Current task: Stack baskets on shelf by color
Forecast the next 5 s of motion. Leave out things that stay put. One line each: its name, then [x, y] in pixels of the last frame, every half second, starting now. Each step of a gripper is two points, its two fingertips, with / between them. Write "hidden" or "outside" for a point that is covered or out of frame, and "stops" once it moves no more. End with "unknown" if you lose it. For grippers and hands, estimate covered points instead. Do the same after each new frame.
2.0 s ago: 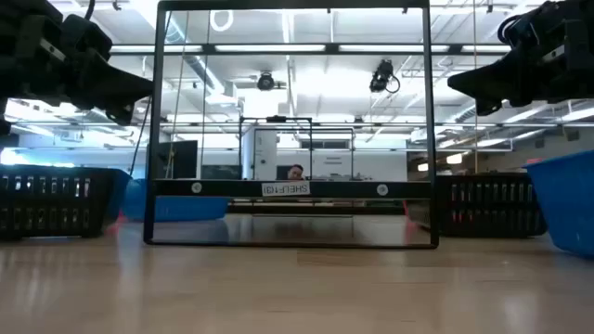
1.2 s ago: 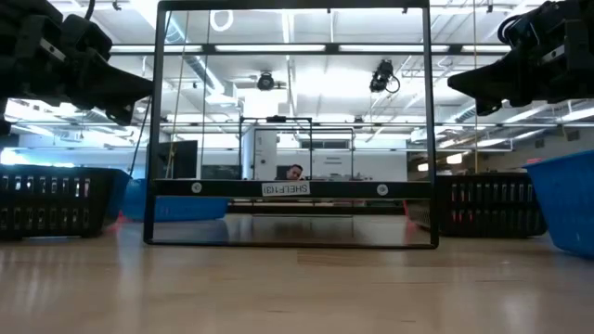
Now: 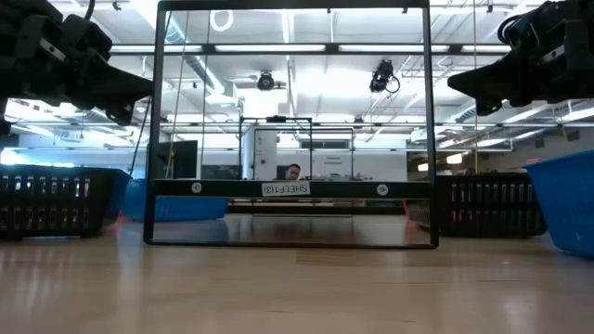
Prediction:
robot's left gripper: [157, 91]/[155, 89] [157, 91]/[155, 89] [157, 91]/[155, 89] [157, 91]/[155, 89] [157, 91]/[155, 89] [160, 89]/[158, 87] [162, 37]/[157, 28] [162, 6]/outside [204, 25]/[205, 13] [230, 42]/[233, 34] [227, 52]/[229, 42]
robot's right gripper: [447, 84]/[446, 85] [447, 84]/[446, 85] [447, 84]/[446, 85] [447, 84]/[446, 85] [447, 84]/[446, 85] [441, 85]/[441, 85] [443, 55]/[442, 56] [437, 48]/[436, 51] [439, 60]/[439, 66] [465, 123]/[464, 127] [454, 173]/[447, 173]

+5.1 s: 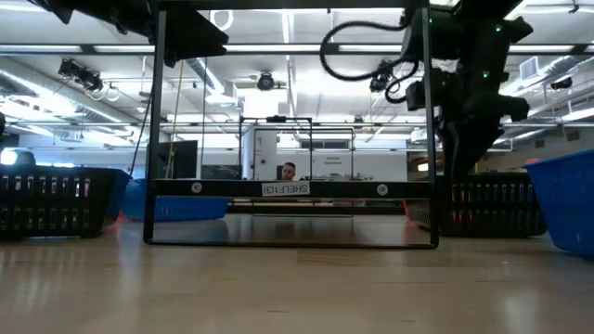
black plastic basket: [476, 205] [474, 204] [462, 193] [422, 160] [357, 127] [332, 157] [336, 156] [340, 155] [338, 155] [329, 157] [325, 154]
robot's left gripper: [226, 51]/[228, 40] [221, 55]/[222, 43] [218, 57]/[220, 45] [217, 59]/[219, 47] [217, 60]/[219, 48] [217, 60]/[219, 49] [216, 62]/[218, 50] [215, 63]/[217, 52] stops
robot's right gripper: [455, 181]/[448, 180] [450, 201]/[444, 198] [448, 200]/[447, 199] [401, 130]/[401, 130] [386, 131]/[387, 133] [354, 152]/[355, 154] [368, 88]/[363, 92] [402, 125]/[388, 124] [411, 144]/[396, 142] [395, 141]/[381, 139] [390, 164]/[377, 161]

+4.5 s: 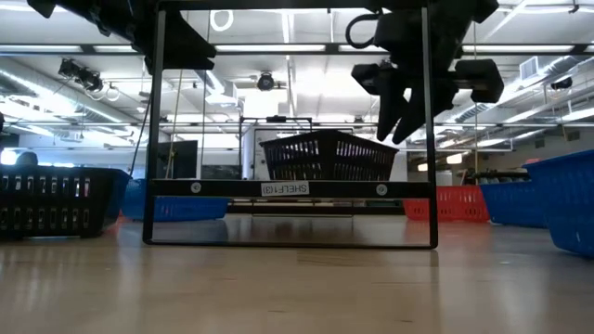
black plastic basket: [329, 157] [325, 154] [321, 151] [311, 138] [306, 149] [304, 161] stops
blue plastic basket: [175, 199] [175, 199] [175, 199] [175, 199] [175, 199] [175, 199] [175, 199] [175, 199] [175, 199] [175, 199] [221, 132]
robot's left gripper: [214, 66]/[216, 55] [214, 66]/[216, 55] [214, 67]/[216, 56] [214, 67]/[216, 56] [214, 66]/[216, 55] [214, 66]/[215, 55] [208, 77]/[212, 67] [196, 142]/[204, 139] [184, 186]/[193, 188] [182, 193]/[182, 193] [224, 126]/[224, 126]
robot's right gripper: [395, 141]/[381, 139] [390, 164]/[377, 161] [364, 161]/[359, 160] [334, 116]/[333, 117] [326, 147]/[326, 148] [319, 144]/[319, 147] [309, 107]/[309, 113] [331, 22]/[332, 32] [371, 9]/[371, 18] [377, 18]/[377, 26] [383, 24]/[383, 32]

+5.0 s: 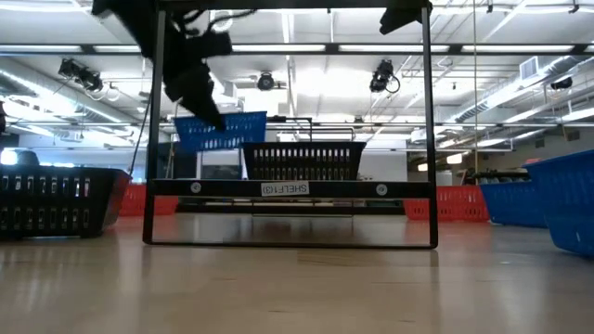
blue plastic basket: [221, 132] [233, 107] [244, 82] [256, 58] [265, 75] [268, 112] [271, 135] stops
robot's left gripper: [224, 126]/[224, 126] [249, 108]/[249, 109] [256, 77]/[256, 77] [254, 37]/[254, 36] [268, 58]/[268, 58] [266, 63]/[264, 56] [257, 66]/[254, 56] [211, 75]/[209, 75] [214, 57]/[214, 57] [237, 60]/[237, 59] [212, 70]/[212, 67]
robot's right gripper: [383, 24]/[383, 32] [384, 24]/[383, 32] [386, 27]/[385, 35] [387, 28]/[386, 36] [392, 31]/[391, 39] [392, 31]/[392, 39] [393, 31]/[392, 39] [409, 81]/[410, 84] [425, 148]/[425, 147] [439, 174]/[440, 171] [435, 193]/[435, 189]

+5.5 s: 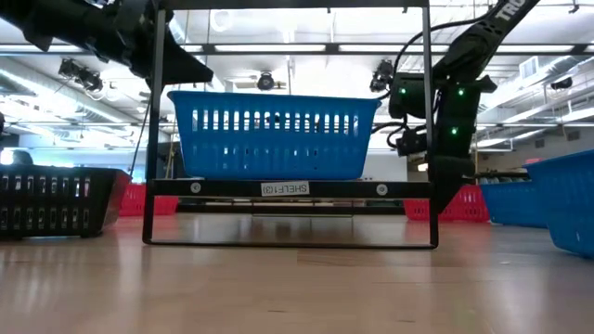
red plastic basket: [445, 203] [420, 170] [376, 139] [339, 140] [313, 144] hidden hidden hidden hidden hidden hidden
robot's right gripper: [437, 212]/[437, 210] [405, 173]/[405, 173] [357, 129]/[357, 129] [324, 148]/[324, 148] [300, 154]/[300, 154] [295, 155]/[295, 155] [296, 140]/[296, 140] [340, 121]/[337, 124] [337, 98]/[331, 101] [341, 102]/[331, 106] [336, 114]/[327, 117]

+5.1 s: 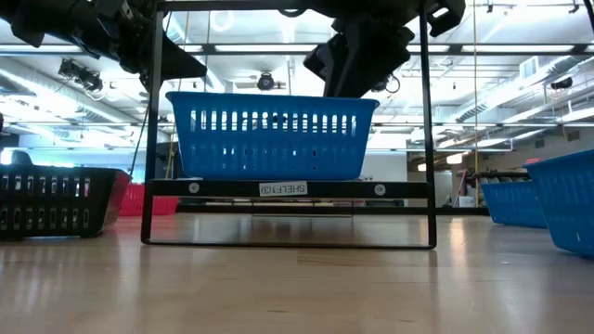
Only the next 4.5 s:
blue plastic basket: [272, 135] [275, 135] [284, 134] [293, 133] [300, 135] stops
black metal shelf: [290, 126] [293, 125] [298, 125] stops
robot's left gripper: [207, 73]/[207, 72] [207, 73]/[207, 72] [207, 73]/[207, 72] [207, 74]/[207, 73] [194, 80]/[193, 78] [165, 117]/[164, 117] [194, 130]/[193, 129] [206, 124]/[204, 123] [221, 128]/[219, 128] [220, 142]/[219, 141]
robot's right gripper: [336, 115]/[327, 118] [348, 121]/[339, 125] [359, 123]/[351, 128] [366, 110]/[356, 116] [368, 59]/[361, 66] [382, 10]/[378, 16] [384, 4]/[380, 10] stops

